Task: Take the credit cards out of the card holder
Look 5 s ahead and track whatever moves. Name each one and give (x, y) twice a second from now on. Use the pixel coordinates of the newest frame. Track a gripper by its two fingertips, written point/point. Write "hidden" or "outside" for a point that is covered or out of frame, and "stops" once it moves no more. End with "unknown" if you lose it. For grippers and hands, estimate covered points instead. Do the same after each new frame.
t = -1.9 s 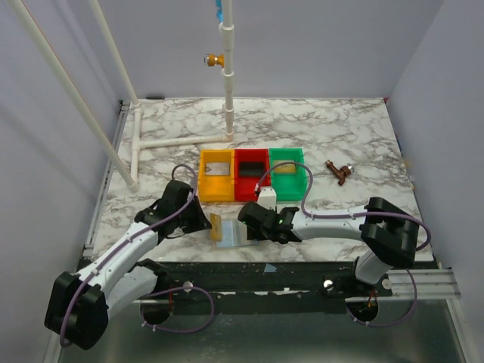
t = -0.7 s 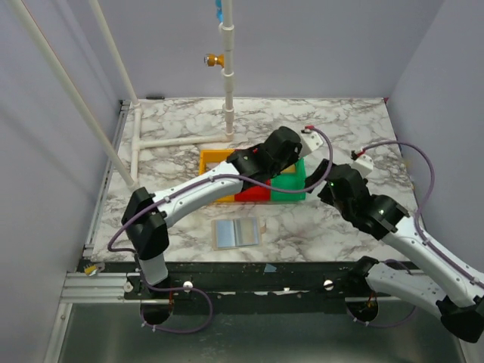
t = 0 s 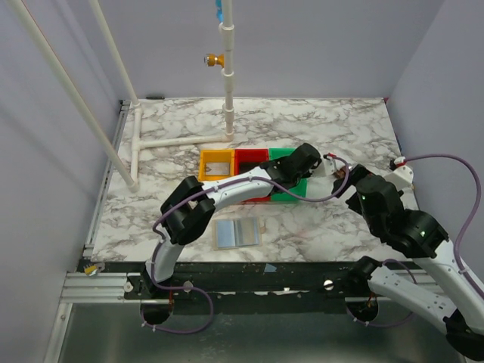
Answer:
robot's left gripper: (290, 160)/(290, 160) (283, 167)/(283, 167) (281, 166)/(281, 166) (276, 166)/(278, 171) (280, 153)/(285, 162) (243, 166)/(253, 171) (208, 213)/(216, 213) (216, 226)/(220, 225) (220, 226)/(222, 226) (220, 229)/(221, 229) (218, 229)/(219, 229)
robot's right gripper: (337, 181)/(361, 196) (334, 184)/(359, 199) (332, 185)/(356, 199) (328, 185)/(353, 198) (319, 184)/(343, 196) (285, 203)/(311, 207) (246, 223)/(264, 220) (241, 231)/(254, 229) (235, 231)/(246, 228) (233, 235)/(245, 231) (223, 236)/(239, 232)

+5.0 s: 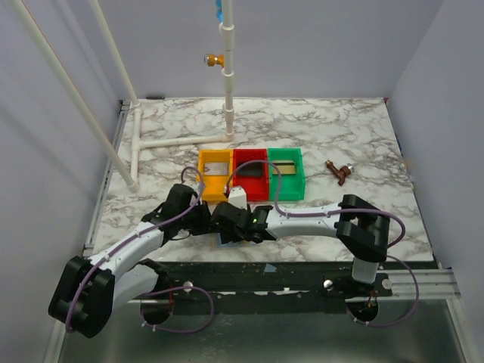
robot's left gripper: (218, 229)/(219, 229) (212, 228)/(213, 228) (209, 227)/(211, 227) (209, 226)/(211, 226) (212, 226)/(214, 225) (231, 225)/(235, 224) (233, 226)/(236, 225) (231, 230)/(234, 229) (229, 230)/(232, 229) (232, 229)/(235, 229) (234, 230)/(235, 229)
robot's right gripper: (223, 236)/(239, 232) (221, 236)/(237, 233) (216, 233)/(232, 231) (216, 230)/(231, 230) (219, 224)/(233, 224) (247, 226)/(256, 226) (249, 229)/(259, 228) (252, 229)/(256, 229) (250, 229)/(257, 229) (251, 229)/(254, 229) (248, 230)/(251, 230)

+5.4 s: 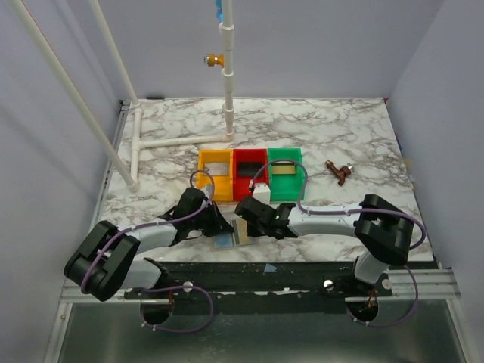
gold credit card: (241, 231) (239, 232) (236, 233) (235, 234) (232, 234) (228, 234) (224, 234) (222, 234) (222, 229) (227, 220) (234, 210)
robot's left gripper: (234, 230)/(234, 230) (230, 230)/(230, 230) (227, 231)/(227, 231) (225, 231)/(225, 231) (222, 232)/(222, 232) (218, 231)/(218, 231) (215, 230)/(215, 230) (215, 230)/(215, 230) (215, 224)/(215, 224) (220, 215)/(220, 215) (226, 204)/(226, 204)
robot's right gripper: (248, 230)/(251, 230) (247, 230)/(250, 229) (247, 229)/(252, 229) (247, 229)/(252, 229) (247, 229)/(252, 229) (247, 229)/(252, 229) (247, 229)/(252, 229) (249, 229)/(254, 228) (251, 227)/(259, 226) (240, 211)/(257, 209) (243, 205)/(252, 204)

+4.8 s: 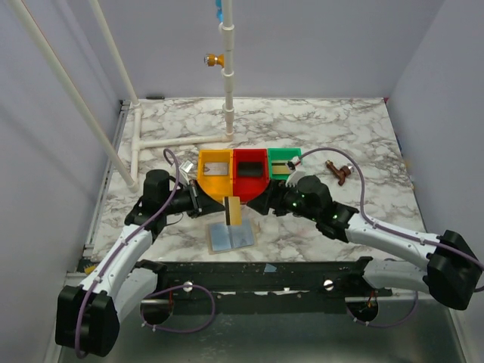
gold credit card: (233, 211) (237, 207) (238, 206) (243, 203) (267, 179) hidden hidden hidden hidden hidden hidden
robot's right gripper: (248, 204)/(261, 203) (240, 207)/(245, 206) (239, 209)/(241, 209) (242, 209)/(242, 209) (265, 179)/(265, 179) (288, 173)/(288, 173) (289, 168)/(289, 168) (289, 169)/(289, 169) (288, 168)/(288, 168) (286, 166)/(287, 165) (284, 167)/(288, 159)

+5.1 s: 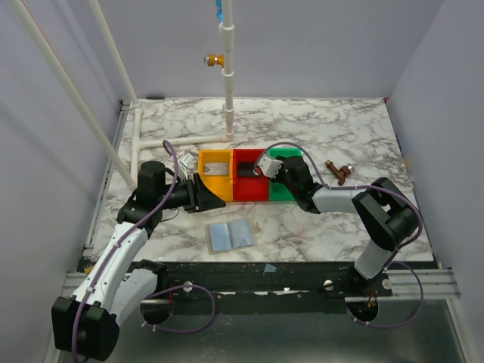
robot's left gripper: (220, 203)/(225, 202) (220, 203)/(225, 202) (220, 206)/(225, 205) (219, 212)/(226, 211) (215, 222)/(224, 220) (210, 228)/(218, 226) (205, 219)/(225, 214) (202, 211)/(223, 208) (199, 220)/(220, 215) (199, 228)/(219, 221) (200, 233)/(220, 225)
robot's right gripper: (284, 167)/(289, 159) (285, 166)/(291, 157) (282, 151)/(305, 137) (268, 164)/(292, 157) (242, 205)/(264, 196) (239, 222)/(261, 216) (249, 214)/(271, 213) (253, 212)/(276, 211) (247, 224)/(270, 222) (245, 234)/(263, 231) (251, 229)/(260, 227)

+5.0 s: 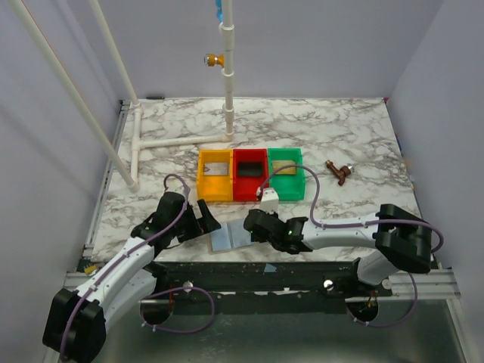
beige card holder with blue sleeves: (231, 235) (231, 235) (236, 236) (241, 234) (247, 233) stops
robot's left gripper: (200, 233)/(219, 225) (207, 234)/(220, 228) (209, 235)/(219, 230) (218, 230)/(223, 228) (230, 223)/(233, 222) (244, 222)/(247, 221) (250, 221)/(256, 219) (255, 221)/(256, 221) (254, 215)/(255, 215) (239, 219)/(240, 219) (239, 233)/(239, 233)
robot's right gripper: (251, 229)/(260, 227) (260, 227)/(260, 227) (265, 228)/(265, 228) (266, 229)/(266, 229) (260, 230)/(260, 230) (262, 230)/(264, 230) (265, 228)/(270, 228) (268, 227)/(272, 227) stops

